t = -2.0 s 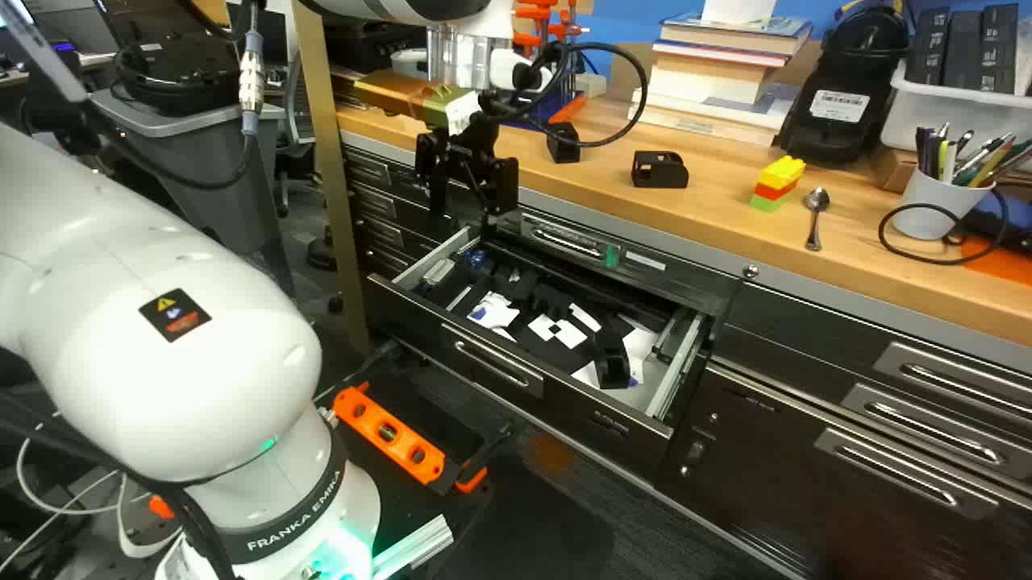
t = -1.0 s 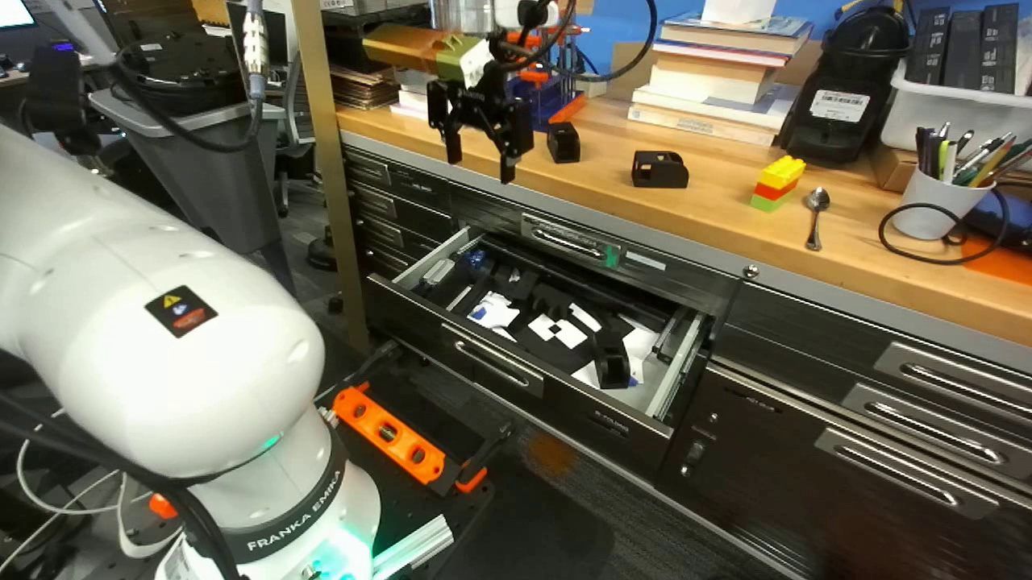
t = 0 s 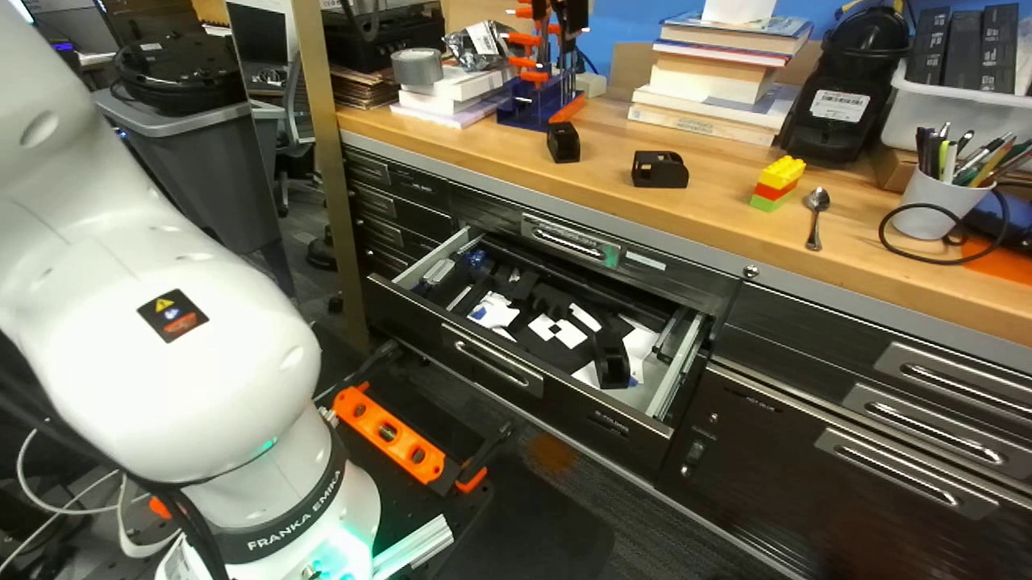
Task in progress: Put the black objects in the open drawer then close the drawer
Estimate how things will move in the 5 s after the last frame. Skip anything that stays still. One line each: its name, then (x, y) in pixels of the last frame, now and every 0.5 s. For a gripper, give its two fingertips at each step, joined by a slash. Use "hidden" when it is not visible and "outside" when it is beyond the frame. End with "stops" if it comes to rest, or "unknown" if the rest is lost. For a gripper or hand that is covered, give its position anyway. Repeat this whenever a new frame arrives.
wide black plastic block: (660, 169) (660, 169) (660, 169) (660, 169) (660, 169) (659, 171) (652, 178) (637, 194) (609, 241) (585, 276) (567, 299)
gripper: (575, 50)/(548, 19) (644, 78)/(629, 49) (657, 123)/(649, 97) (668, 150)/(662, 126) (666, 176)/(661, 153) (661, 185)/(658, 171) (658, 185)/(654, 173) (641, 200)/(641, 185) (603, 256)/(605, 240) (585, 299)/(588, 283) (563, 318)/(566, 301)

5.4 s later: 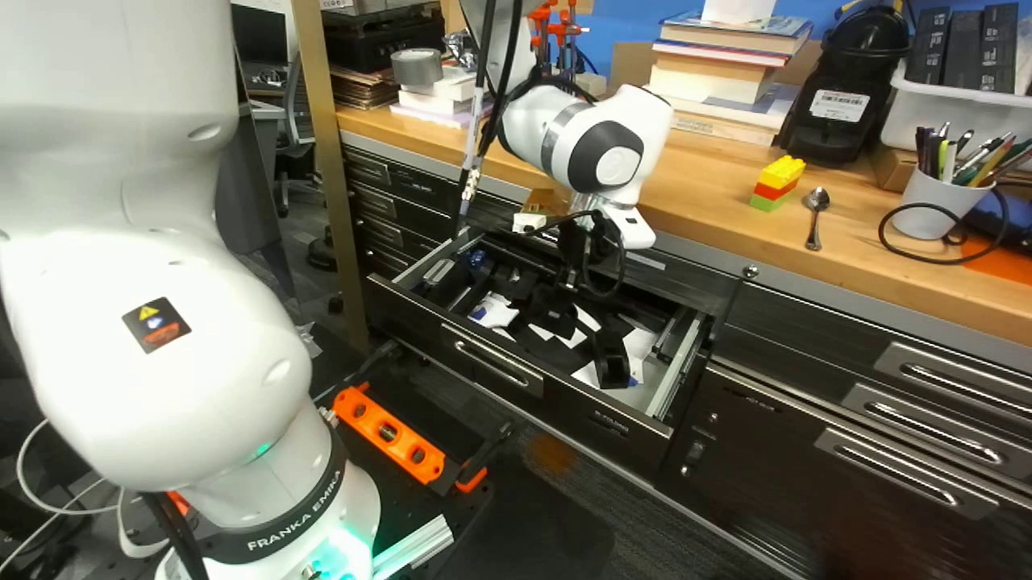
gripper: (550, 327)/(552, 311) (546, 331)/(551, 304) (566, 287)/(569, 258) (575, 234)/(570, 201) (554, 157)/(534, 132) (546, 116)/(508, 103) (555, 104)/(506, 100) (581, 108)/(529, 113) (597, 105)/(548, 111) (604, 128)/(559, 130) (603, 132)/(558, 134)

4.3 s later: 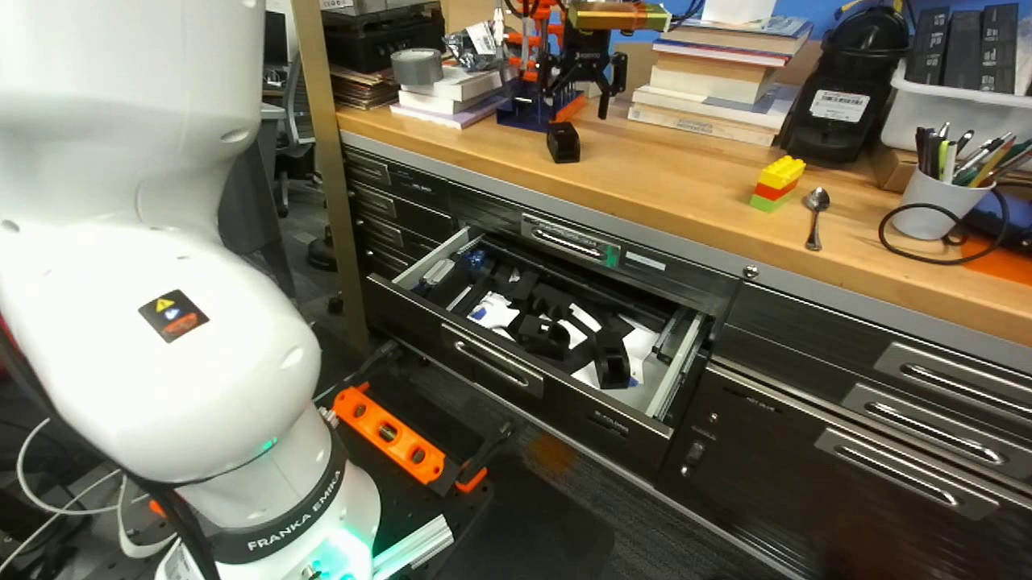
small black plastic block: (563, 142) (563, 142) (563, 142) (563, 142) (563, 142) (567, 142) (570, 142) (591, 164) (614, 190) (611, 231) (609, 270)
gripper: (602, 118)/(556, 121) (603, 132)/(558, 134) (602, 132)/(558, 134) (596, 133)/(551, 135) (590, 140)/(544, 141) (583, 147)/(550, 148) (583, 148)/(556, 149) (612, 147)/(580, 146) (635, 202)/(601, 195) (627, 250)/(595, 240) (625, 286)/(594, 274)

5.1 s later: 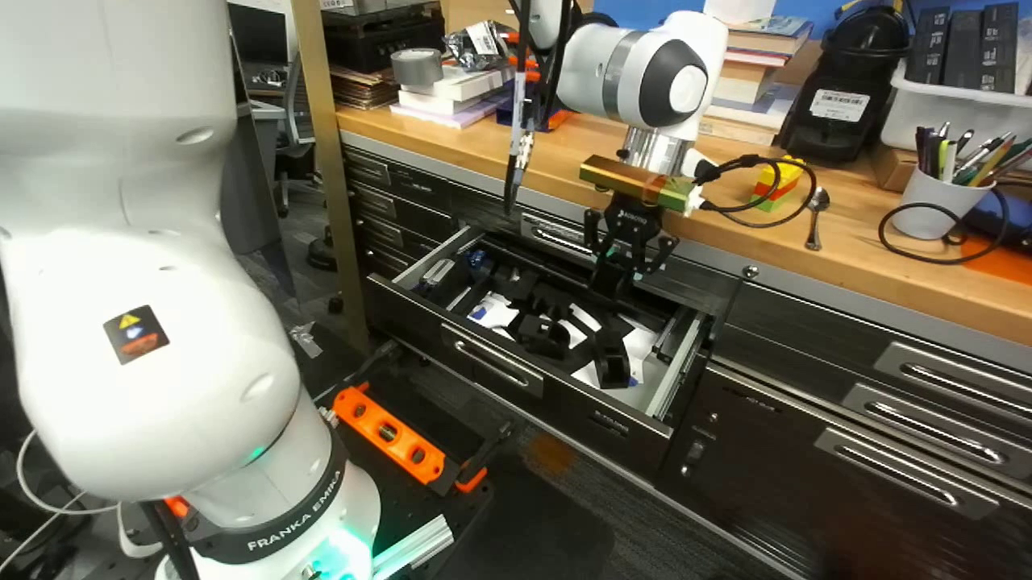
small black plastic block: (611, 279) (610, 307) (595, 315) (584, 326) (579, 337) stops
gripper: (628, 292)/(597, 279) (627, 320)/(594, 308) (605, 326)/(573, 315) (601, 323)/(567, 312) (610, 321)/(556, 303) (597, 299)/(549, 269) (562, 324)/(529, 280) (536, 334)/(520, 281) (566, 323)/(563, 273) (562, 362)/(575, 316) (555, 368)/(583, 327)

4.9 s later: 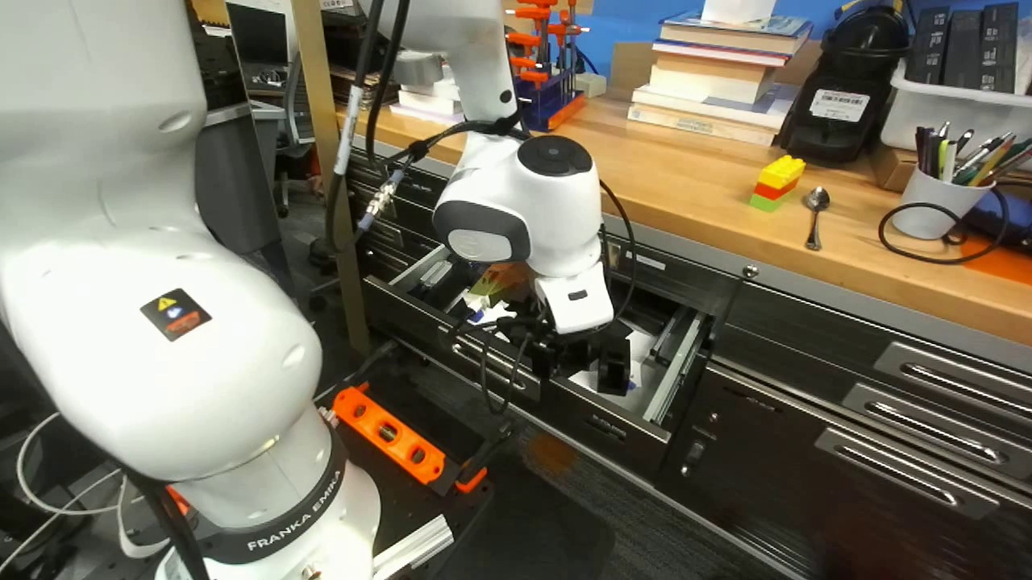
wide black plastic block: (535, 338) hidden hidden hidden (535, 338) (544, 327) (556, 312) (564, 301) stops
small black plastic block: (576, 342) (574, 343) (574, 342) (575, 341) (576, 340) (585, 330) (597, 316) (605, 306) stops
dark metal drawer: (537, 342) (536, 343) (536, 343) (536, 342) (537, 342) (545, 334) (556, 323) (563, 316) stops
gripper: (557, 373)/(582, 331) (543, 368)/(576, 327) (521, 390)/(561, 353) (515, 381)/(549, 340) (506, 371)/(530, 329) (517, 340)/(531, 298) (531, 285)/(540, 244) (520, 322)/(532, 281) (528, 343)/(541, 305) (525, 344)/(540, 311) (497, 342)/(513, 315)

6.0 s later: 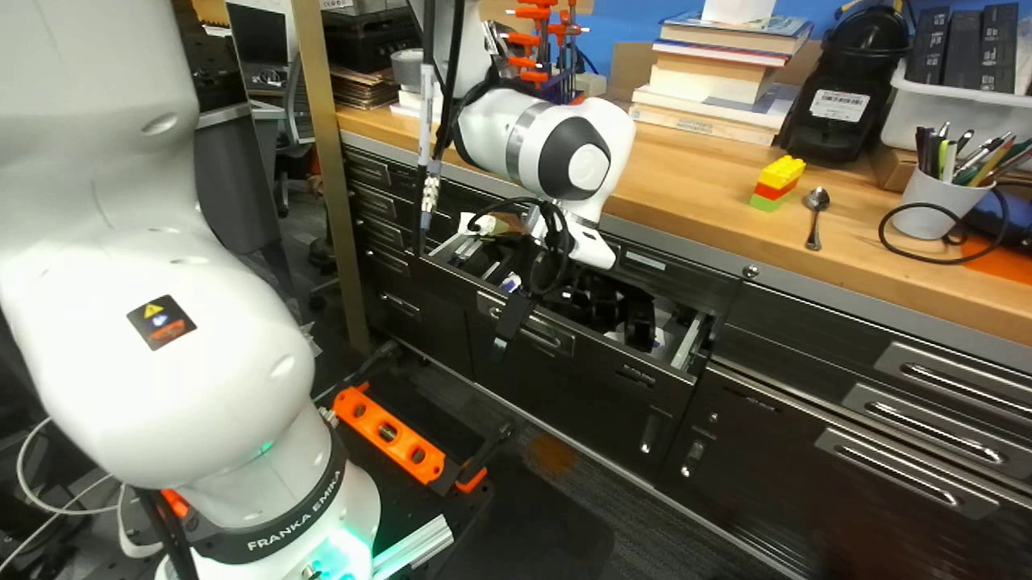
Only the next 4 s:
small black plastic block: (605, 306) (605, 306) (605, 306) (605, 306) (615, 297) (626, 288) hidden hidden hidden
dark metal drawer: (563, 316) (563, 316) (563, 316) (563, 315) (571, 308) (580, 300) stops
gripper: (496, 361)/(508, 341) (502, 372)/(512, 354) (505, 373)/(512, 360) (508, 371)/(512, 361) (508, 358)/(512, 343) (510, 337)/(517, 316) (510, 317)/(515, 294) (507, 314)/(511, 290) (509, 311)/(509, 287)

